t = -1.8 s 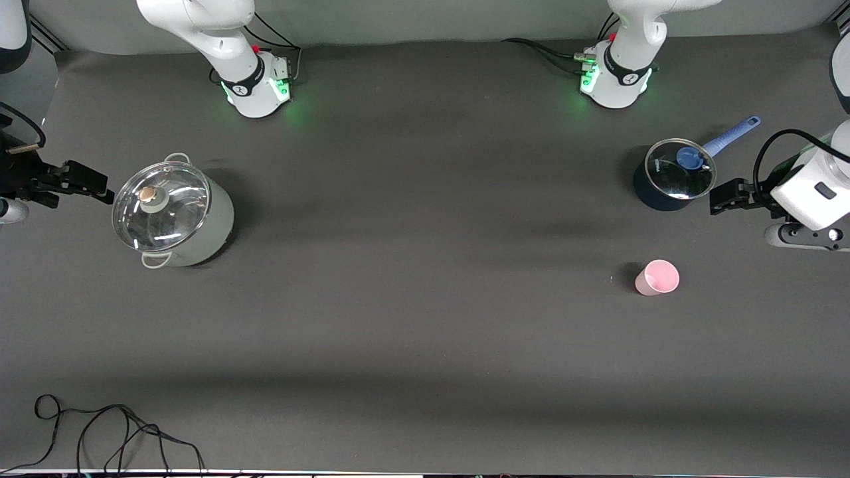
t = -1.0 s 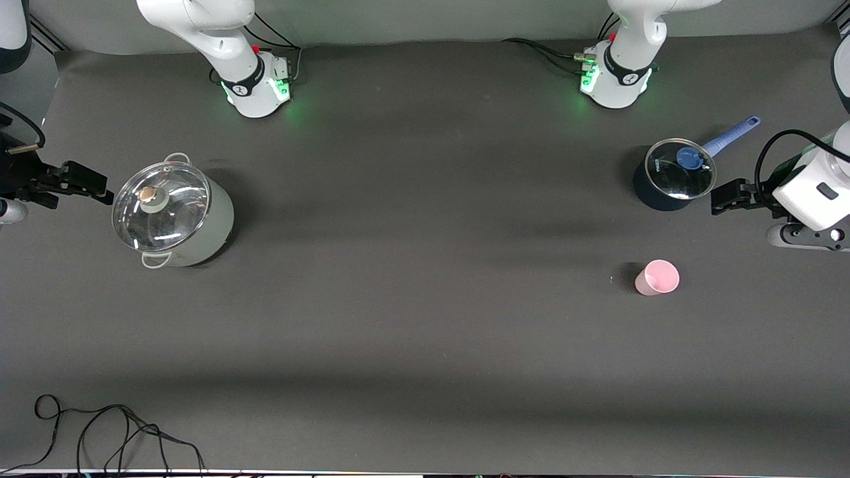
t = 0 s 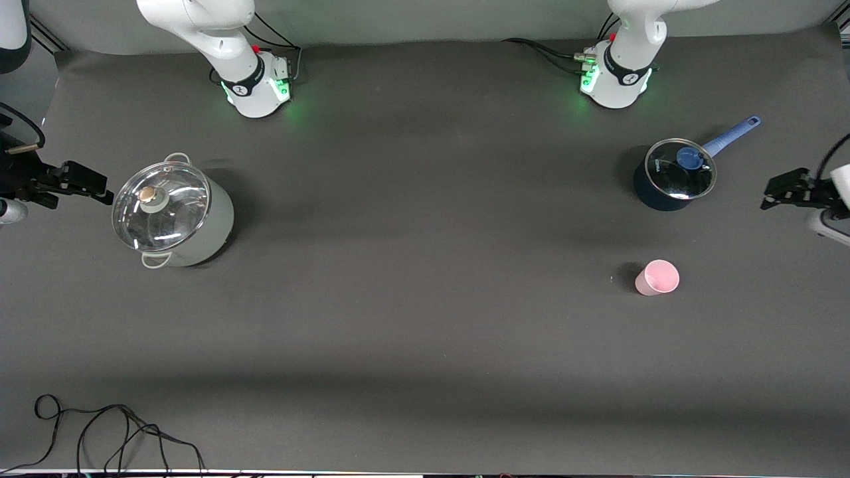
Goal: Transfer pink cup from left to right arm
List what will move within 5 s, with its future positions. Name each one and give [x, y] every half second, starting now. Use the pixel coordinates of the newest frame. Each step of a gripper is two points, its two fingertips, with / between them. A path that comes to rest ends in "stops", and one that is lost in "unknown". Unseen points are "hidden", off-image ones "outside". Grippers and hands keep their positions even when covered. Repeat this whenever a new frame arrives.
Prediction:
pink cup: [657, 278] [657, 278] [657, 278] [657, 278] [657, 278] [657, 278] [657, 278] [656, 280] [652, 284] [628, 297] [566, 324]
robot's left gripper: [765, 206]/[818, 230] [802, 221]/[839, 258] [790, 241]/[810, 281] [753, 257]/[769, 295] [720, 257]/[734, 291] [682, 254]/[692, 288] [667, 259]/[677, 293] [647, 268]/[657, 302] [632, 278]/[639, 302] [611, 290]/[616, 314] [549, 322]/[556, 348]
robot's right gripper: [58, 204]/[109, 200] [58, 204]/[109, 200] [58, 204]/[109, 200] [58, 204]/[109, 200] [58, 204]/[109, 200] [58, 204]/[109, 200] [57, 204]/[108, 200] [56, 203]/[107, 200] [53, 197]/[102, 201] [57, 179]/[91, 205] [63, 170]/[89, 202]

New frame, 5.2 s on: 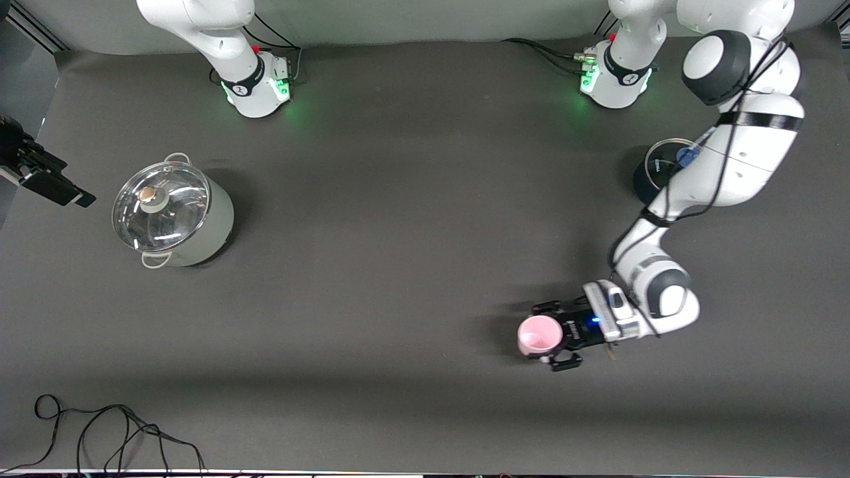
pink cup: [539, 336] [467, 345] [384, 316] [320, 263] [303, 238] stops
robot's left gripper: [514, 331]/[523, 359] [451, 346]/[462, 376] [359, 319]/[375, 348] [301, 260]/[317, 287] [285, 239]/[304, 266] stops
robot's right gripper: [64, 170]/[90, 202] [65, 171]/[94, 201] [67, 171]/[95, 200] [80, 170]/[106, 200] [137, 168]/[159, 202] [193, 156]/[217, 191] [243, 171]/[272, 206] [261, 196]/[291, 232] [268, 205]/[296, 238] [283, 220]/[288, 227] [286, 223]/[287, 225]

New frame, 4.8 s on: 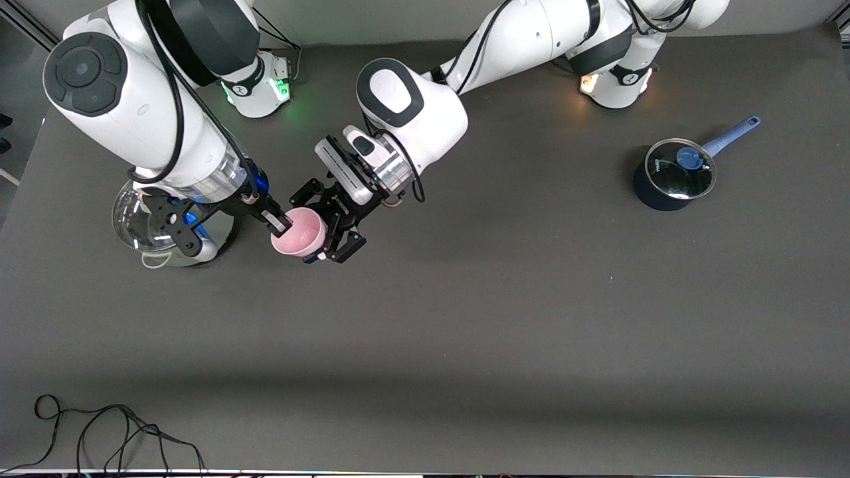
pink cup: [299, 232] [298, 242] [271, 264] [195, 296] [114, 303] [54, 289] [70, 303] [127, 328] [153, 337] [160, 340] [160, 340]
robot's left gripper: [282, 237]/[301, 264] [285, 240]/[310, 274] [304, 260]/[329, 299] [380, 296]/[400, 338] [505, 283]/[508, 328] [664, 241]/[658, 286] [742, 203]/[756, 252] [763, 203]/[815, 227] [743, 230]/[796, 226] [721, 236]/[773, 232] [726, 210]/[781, 211]
robot's right gripper: [285, 223]/[286, 224] [286, 226]/[287, 227] [273, 252]/[274, 253] [181, 287]/[182, 288] [85, 300]/[87, 301] [1, 289]/[3, 289] [43, 309]/[45, 308] [106, 335]/[107, 335] [136, 342]/[137, 342] [142, 345]/[144, 345] [134, 347]/[150, 343]

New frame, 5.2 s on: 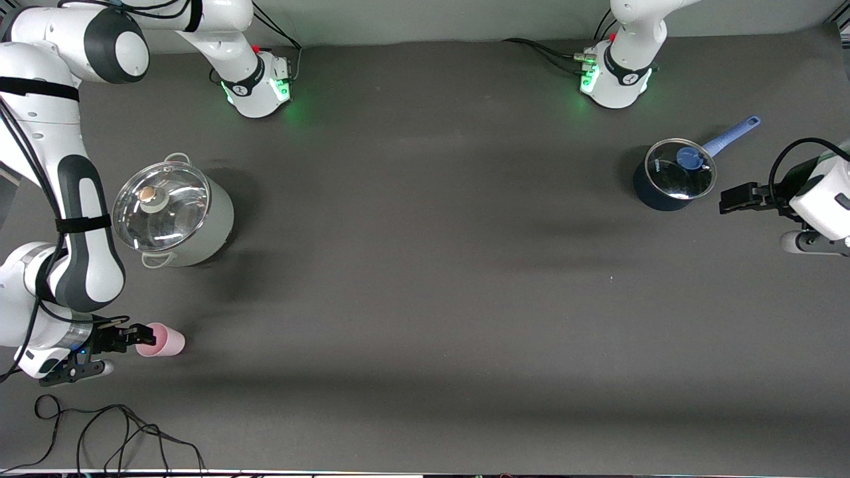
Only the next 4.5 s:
robot's left gripper: [723, 209]/[778, 210] [717, 207]/[771, 210] [710, 206]/[766, 209] [704, 208]/[761, 211] [702, 210]/[758, 213] [693, 210]/[746, 214] stops
robot's right gripper: [126, 348]/[152, 342] [113, 349]/[150, 340] [70, 309]/[114, 295] [64, 268]/[112, 257] [69, 233]/[117, 234] [63, 220]/[111, 222] [58, 218]/[107, 219] [65, 219]/[114, 219] stops

